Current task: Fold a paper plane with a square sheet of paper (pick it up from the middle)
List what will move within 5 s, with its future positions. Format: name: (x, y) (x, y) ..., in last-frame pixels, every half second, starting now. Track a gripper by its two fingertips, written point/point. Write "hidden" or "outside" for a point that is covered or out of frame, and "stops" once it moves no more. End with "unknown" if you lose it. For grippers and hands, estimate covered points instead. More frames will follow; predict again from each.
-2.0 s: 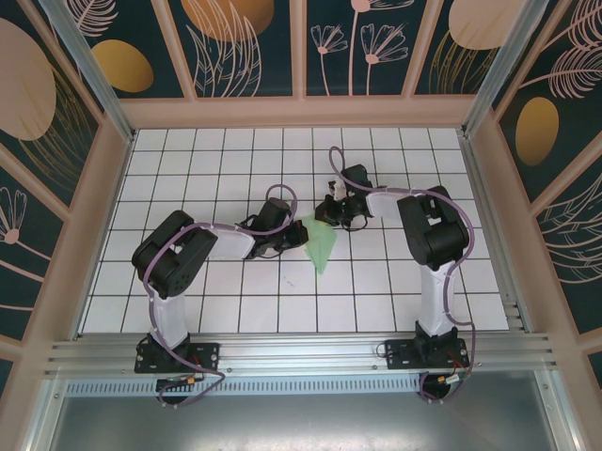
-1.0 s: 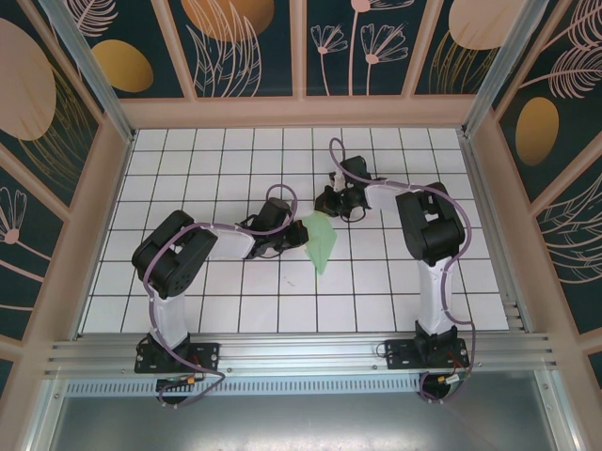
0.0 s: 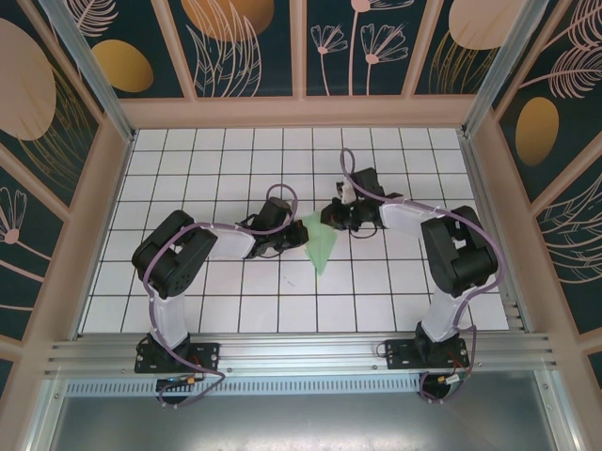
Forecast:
robot's right gripper: (321, 220)/(322, 221) (317, 241)/(318, 241) (315, 241)/(316, 241) (315, 252)/(316, 252) (313, 263)/(315, 263) (312, 262)/(314, 263) (315, 268)/(317, 269) (316, 271)/(319, 272) (329, 233)/(334, 235) (326, 234)/(337, 238) (323, 228)/(335, 232)

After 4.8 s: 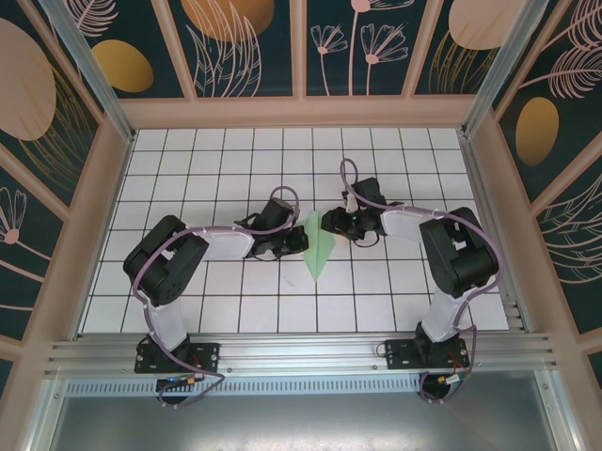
light green folded paper: (317, 243) (317, 243) (317, 244) (318, 245) (319, 244) (319, 244) (320, 243) (320, 241) (321, 216) (320, 205) (321, 200)
robot's left gripper: (306, 245)/(307, 245) (307, 247)/(307, 247) (307, 247)/(308, 247) (309, 248)/(309, 248) (311, 248)/(311, 248) (313, 248)/(314, 248) (313, 248)/(314, 248) (310, 251)/(312, 250) (310, 239)/(318, 233) (319, 230)/(323, 225) (324, 228)/(325, 226)
robot's right gripper: (323, 226)/(335, 231) (322, 229)/(333, 233) (325, 230)/(336, 234) (330, 240)/(341, 245) (327, 239)/(337, 244) (319, 233)/(330, 239) (321, 237)/(326, 240) (321, 237)/(321, 237) (322, 208)/(323, 208) (322, 200)/(323, 200) (322, 194)/(323, 194)

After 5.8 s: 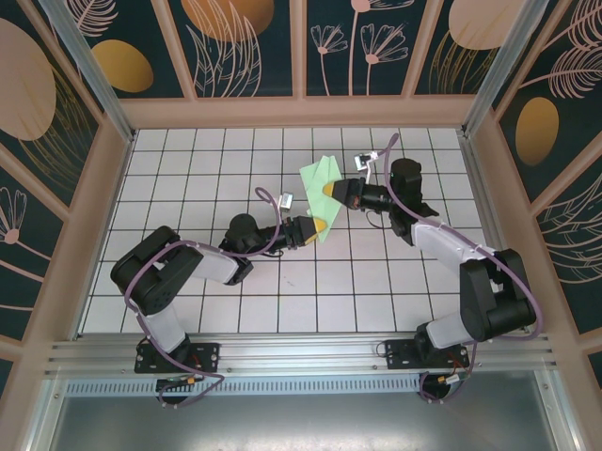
light green folded paper: (322, 193) (323, 185) (322, 184) (355, 180) (342, 239) (332, 242) (321, 245) (312, 248) stops
robot's left gripper: (324, 228)/(325, 225) (325, 231)/(326, 231) (325, 231)/(325, 230) (296, 221)/(305, 218) (244, 218)/(258, 212) (236, 221)/(251, 214) (235, 222)/(249, 215) (229, 219)/(244, 212) (237, 225)/(252, 219) (259, 233)/(274, 228) (278, 240)/(293, 235)
robot's right gripper: (324, 189)/(325, 189) (325, 183)/(325, 183) (325, 182)/(326, 182) (355, 175)/(355, 175) (340, 229)/(341, 229) (306, 241)/(316, 237) (297, 249)/(317, 238) (289, 246)/(315, 234) (313, 250)/(321, 246) (322, 249)/(326, 248) (328, 251)/(332, 251)

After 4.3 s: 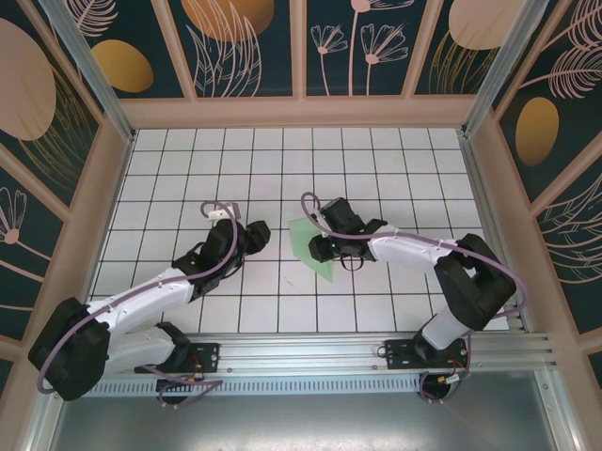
light green folded paper: (311, 245) (314, 244) (313, 244) (312, 243) (313, 241) (314, 239) (314, 239) (311, 240) (307, 238) (303, 237) (303, 236)
robot's left gripper: (248, 232)/(264, 226) (273, 236)/(288, 231) (285, 247)/(298, 240) (298, 248)/(304, 244) (303, 243)/(304, 243) (304, 239)/(305, 239) (304, 239)/(305, 238) (304, 239)/(305, 238) (289, 234)/(299, 226) (280, 231)/(291, 222) (284, 235)/(295, 228)
robot's right gripper: (314, 249)/(318, 248) (328, 253)/(332, 253) (327, 251)/(331, 251) (326, 251)/(330, 251) (325, 246)/(334, 245) (313, 264)/(324, 252) (312, 267)/(320, 253) (316, 257)/(320, 251) (304, 253)/(304, 252) (306, 251)/(306, 251) (310, 253)/(311, 252)

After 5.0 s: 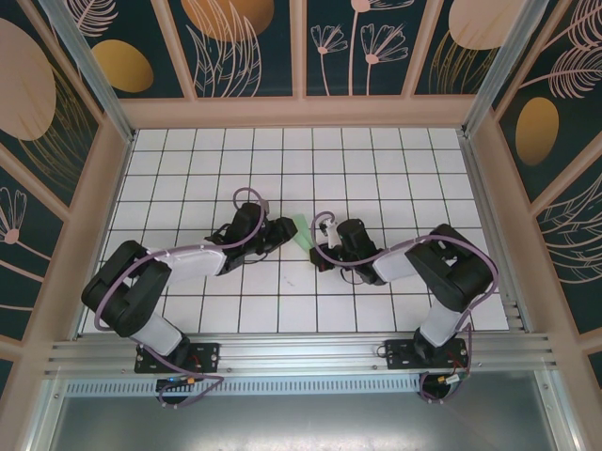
robot's left gripper: (285, 235)/(295, 228) (294, 235)/(301, 230) (301, 235)/(307, 231) (304, 235)/(310, 230) stops

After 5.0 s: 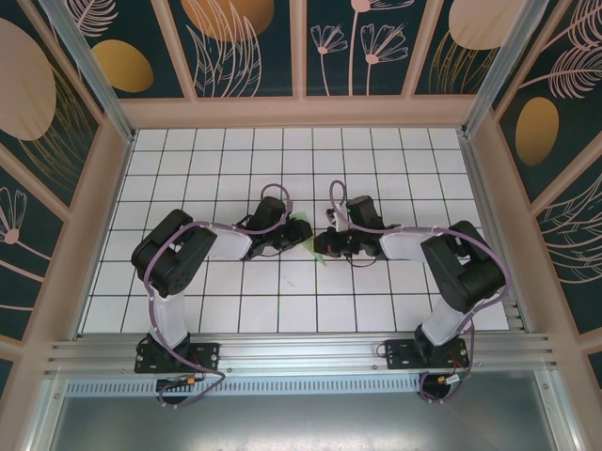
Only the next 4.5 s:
robot's left gripper: (306, 236)/(311, 232) (306, 236)/(311, 232) (307, 235)/(312, 232) (310, 233)/(316, 229) (310, 232)/(316, 229) (310, 230)/(316, 228) (302, 223)/(308, 220) (295, 214)/(300, 211) (281, 205)/(289, 201) (308, 219)/(314, 217)
robot's right gripper: (311, 248)/(312, 248) (315, 256)/(315, 256) (319, 255)/(320, 256) stops

